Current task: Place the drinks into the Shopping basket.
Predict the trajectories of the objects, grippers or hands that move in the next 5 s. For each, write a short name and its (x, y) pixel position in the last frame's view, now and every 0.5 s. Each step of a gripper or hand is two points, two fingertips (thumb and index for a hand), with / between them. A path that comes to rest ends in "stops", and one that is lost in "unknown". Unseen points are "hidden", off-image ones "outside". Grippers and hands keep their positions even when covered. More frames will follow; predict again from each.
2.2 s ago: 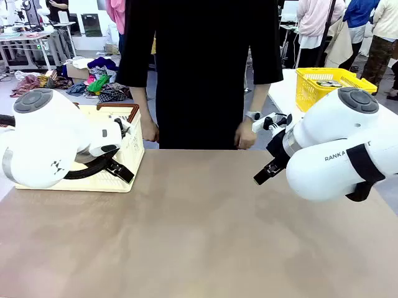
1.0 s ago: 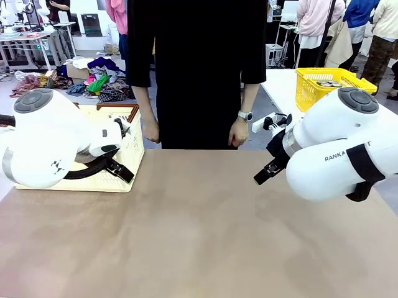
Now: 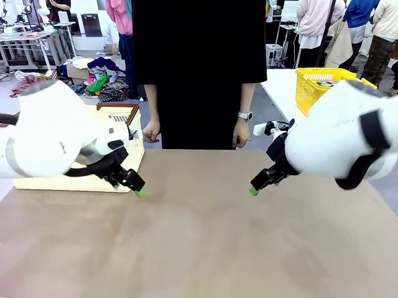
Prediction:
green and white can: (320, 96) (320, 96) (320, 96) (320, 96) (320, 96) (326, 57) (323, 85) (307, 212) (298, 227) stops
hand on the left: (154, 140)/(157, 142) (164, 148)/(159, 149) (164, 148)/(160, 149) (182, 149)/(177, 151) (205, 150)/(200, 155) (190, 149)/(185, 154) (175, 146)/(171, 148) (160, 137)/(156, 137) (161, 140)/(157, 141) (177, 149)/(172, 152) (179, 148)/(175, 150)
hand on the right: (234, 147)/(239, 147) (231, 149)/(237, 149) (233, 149)/(239, 149) (267, 122)/(272, 122) (316, 81)/(323, 79) (324, 46)/(335, 40) (321, 73)/(337, 69) (299, 194)/(326, 204) (285, 177)/(307, 186) (251, 143)/(256, 143) (248, 148)/(253, 150)
robot's left gripper: (141, 194)/(120, 186) (91, 126)/(84, 148) outside outside stops
robot's right gripper: (275, 182)/(254, 190) (350, 162)/(350, 142) outside outside outside outside outside outside outside outside outside

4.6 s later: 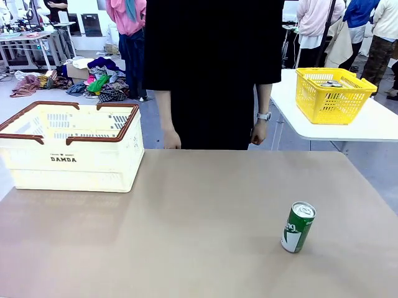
blue can: (328, 97) (328, 97) (328, 97) (328, 97) (328, 97) (328, 97) (326, 59) (312, 88) (243, 155) (225, 196) (207, 237)
hand on the left: (180, 148)/(175, 151) (179, 148)/(175, 150) (175, 148)/(169, 148) (177, 149)/(172, 151) (178, 148)/(172, 151) (178, 148)/(173, 150) (176, 148)/(170, 150) (172, 148)/(167, 151) (165, 147)/(161, 148) (163, 143)/(159, 145) (160, 140)/(157, 141)
hand on the right: (252, 142)/(256, 144) (247, 150)/(252, 152) (258, 148)/(263, 149) (271, 119)/(278, 123) (315, 87)/(322, 88) (324, 82)/(332, 82) (321, 48)/(329, 52) (305, 78)/(320, 81) (241, 142)/(256, 155) (224, 159)/(240, 168) (206, 175)/(225, 181)
robot's right gripper: outside outside (334, 157)/(309, 148) (335, 169)/(307, 166) (340, 184)/(301, 180) (337, 186)/(298, 181) (327, 214)/(289, 211) (329, 214)/(291, 208) outside outside outside

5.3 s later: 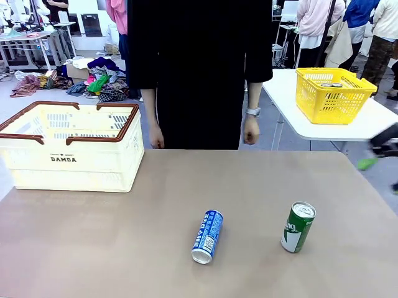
green and white can: (298, 227) (298, 227) (298, 227) (298, 227) (298, 227) (298, 227) (298, 227) (298, 227) (297, 218) (259, 174) (194, 165)
hand on the left: (163, 147)/(158, 149) (172, 148)/(167, 150) (177, 148)/(172, 150) (176, 148)/(172, 150) (172, 148)/(167, 148) (162, 148)/(156, 149) stops
hand on the right: (244, 142)/(249, 143) (246, 144)/(252, 144) (247, 149)/(253, 151) (252, 150)/(258, 151) (239, 149)/(245, 150) (236, 147)/(240, 149) (231, 147)/(236, 149) (231, 147)/(237, 149) (229, 148)/(234, 149) outside (231, 148)/(237, 150)
robot's right gripper: outside/(366, 169) (309, 197)/(272, 192) (313, 190)/(275, 187) (333, 201)/(295, 203) (325, 208)/(288, 211) (321, 219)/(285, 221) (318, 221)/(283, 223) (313, 224)/(287, 225) (310, 222)/(289, 224) (287, 164)/(265, 165) (194, 153)/(173, 158)

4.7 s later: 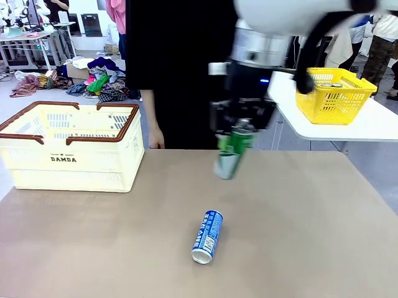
green and white can: (234, 151) (167, 174) (168, 186) (170, 197) stops
robot's right gripper: (248, 147)/(226, 149) (178, 165)/(159, 171) (178, 187)/(161, 195) (179, 187)/(162, 195) (184, 177)/(156, 189) (210, 121)/(172, 119) (356, 134)/(330, 105) outside outside stops

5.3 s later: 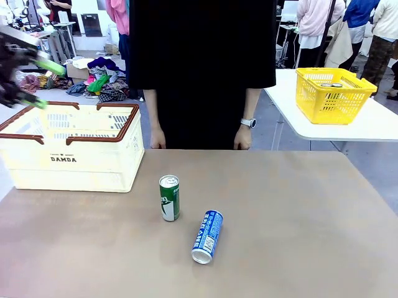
green and white can: (170, 198) (170, 198) (170, 198) (170, 198) (170, 198) (170, 198) (170, 198) (170, 198) (170, 198) (170, 196) (171, 188)
robot's left gripper: (67, 78)/(50, 106) (162, 179)/(136, 177) (167, 188)/(142, 183) (176, 185)/(143, 189) (192, 171)/(160, 178) (188, 174)/(157, 177) (185, 179)/(154, 182) (186, 187)/(155, 189) (188, 198)/(158, 199) (187, 198)/(159, 198) (180, 198)/(161, 197)

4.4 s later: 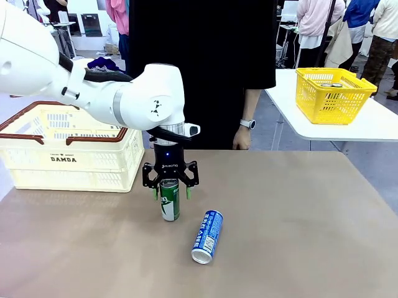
green and white can: (170, 198) (171, 189) (171, 180) (169, 144) (159, 109) (154, 115) (123, 115) (92, 115) (68, 117) (73, 126) (76, 134)
robot's left gripper: (188, 197)/(158, 198) (180, 198)/(161, 198) (179, 193)/(160, 192) (181, 143)/(160, 146) (170, 106)/(148, 110) (172, 113)/(151, 117) (121, 80)/(104, 85) (72, 95)/(53, 98) (77, 113)/(59, 117) (77, 114)/(59, 117) (85, 134)/(70, 133)

